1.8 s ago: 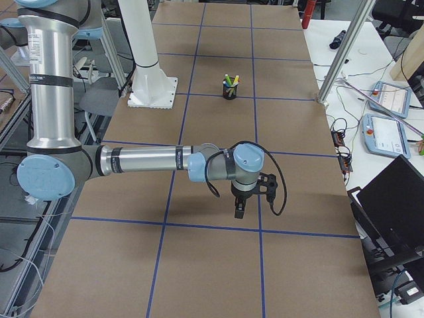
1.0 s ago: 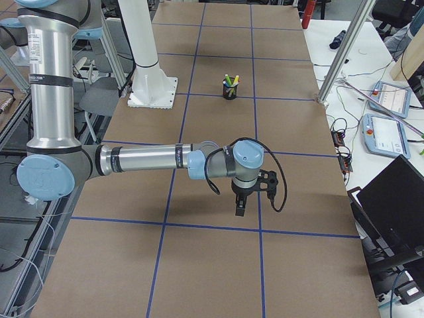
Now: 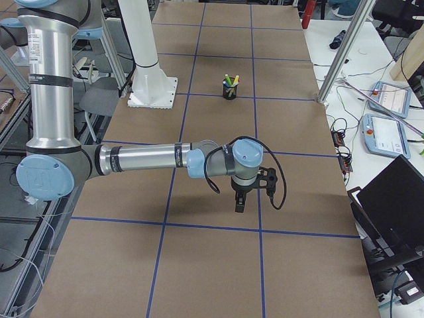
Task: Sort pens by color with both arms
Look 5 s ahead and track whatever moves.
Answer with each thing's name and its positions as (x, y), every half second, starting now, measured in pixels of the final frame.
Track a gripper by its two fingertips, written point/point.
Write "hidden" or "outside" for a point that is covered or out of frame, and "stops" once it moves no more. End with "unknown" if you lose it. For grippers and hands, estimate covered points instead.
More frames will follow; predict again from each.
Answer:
robot's right gripper: (240, 186)/(239, 208) (240, 185)/(239, 207) (241, 183)/(241, 205) (240, 165)/(243, 186) (242, 128)/(244, 147) (236, 94)/(236, 111) (223, 78)/(224, 92) (219, 76)/(221, 85) (220, 74)/(222, 83) (225, 77)/(226, 85) (226, 79)/(227, 87)

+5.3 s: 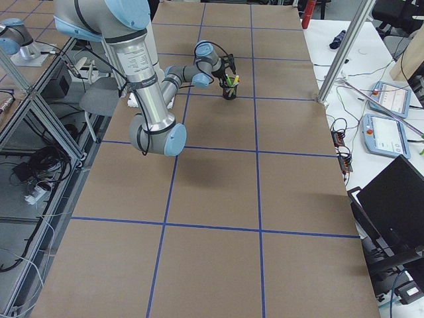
blue marker pen: (229, 89) (229, 89) (229, 89) (229, 87) (229, 80) (235, 79) (248, 86) (262, 94) (271, 98) (277, 99) (272, 102)
robot's right gripper: (226, 80)/(227, 87) (226, 79)/(227, 86) (226, 81)/(226, 84) (226, 79)/(226, 82) (228, 73)/(228, 76) (227, 68)/(227, 70) (232, 70)/(232, 73) (254, 85)/(254, 88) (272, 93)/(272, 95) (271, 94)/(271, 96) (265, 98)/(265, 100)

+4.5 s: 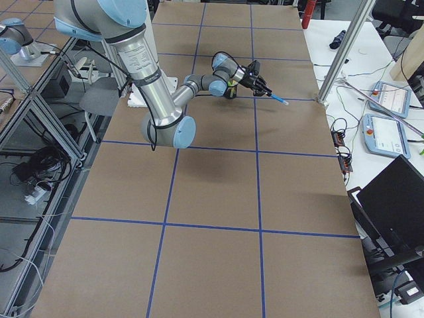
blue marker pen: (278, 99) (272, 102) (267, 106) (264, 109) stops
robot's left gripper: outside outside outside outside outside outside/(240, 2) (245, 15)/(245, 21) (240, 35)/(239, 43) (243, 56)/(242, 65) (241, 71)/(240, 79) (237, 77)/(236, 84)
robot's right gripper: (271, 94)/(271, 96) (265, 98)/(265, 100) (260, 102)/(260, 104) (259, 101)/(259, 105) (257, 97)/(257, 104) (255, 90)/(256, 103) (258, 103)/(261, 117) (259, 131)/(264, 147) (249, 152)/(257, 169) (247, 155)/(255, 173) (247, 156)/(254, 174)

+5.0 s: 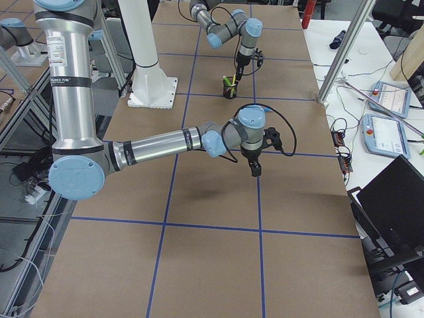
white marker with red cap: (231, 89) (231, 89) (231, 89) (232, 87) (234, 80) (236, 73) (248, 71) (268, 71) (278, 73) (282, 74) (279, 82)
robot's left gripper: (237, 77)/(236, 84) (238, 79)/(237, 85) (238, 81)/(237, 85) (239, 82)/(238, 84) (240, 77)/(240, 79) (241, 67)/(241, 69) (255, 58)/(255, 60) (273, 59)/(273, 61) (281, 64)/(282, 65) (282, 65)/(282, 66) (276, 75)/(277, 77)

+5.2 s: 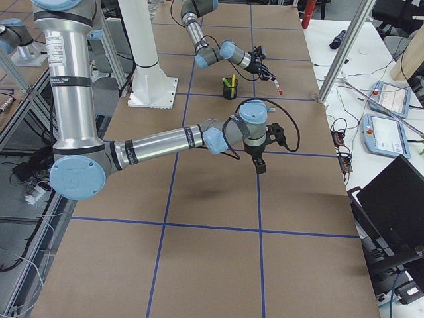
white marker with red cap: (277, 85) (277, 87) (277, 89) (278, 91) (272, 96) (266, 101) stops
robot's left gripper: (274, 78)/(275, 80) (274, 82)/(274, 84) (275, 83)/(275, 85) (275, 84)/(275, 86) (274, 81)/(275, 88) (275, 76)/(275, 85) (277, 60)/(277, 69) (273, 39)/(271, 46) (270, 24)/(269, 29) (270, 16)/(268, 21) (269, 16)/(267, 21)
robot's right gripper: (251, 154)/(259, 172) (252, 153)/(259, 171) (252, 153)/(259, 171) (252, 153)/(259, 171) (252, 153)/(259, 171) (253, 152)/(260, 170) (259, 144)/(266, 163) (261, 117)/(265, 134) (247, 90)/(248, 104) (227, 78)/(227, 91) (222, 75)/(223, 85)

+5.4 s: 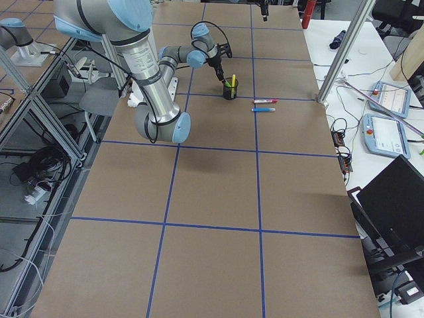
green highlighter pen: (230, 87) (230, 87) (230, 87) (230, 86) (230, 85) (230, 81) (229, 74) (236, 72) (251, 75) (265, 78) (273, 79)
robot's right gripper: (223, 74)/(224, 82) (223, 76)/(225, 82) (224, 77)/(225, 82) (224, 78)/(225, 82) (225, 79)/(225, 81) (224, 74)/(224, 76) (221, 67)/(221, 68) (231, 59)/(231, 61) (255, 60)/(255, 62) (268, 69)/(268, 71) (267, 77)/(267, 78)

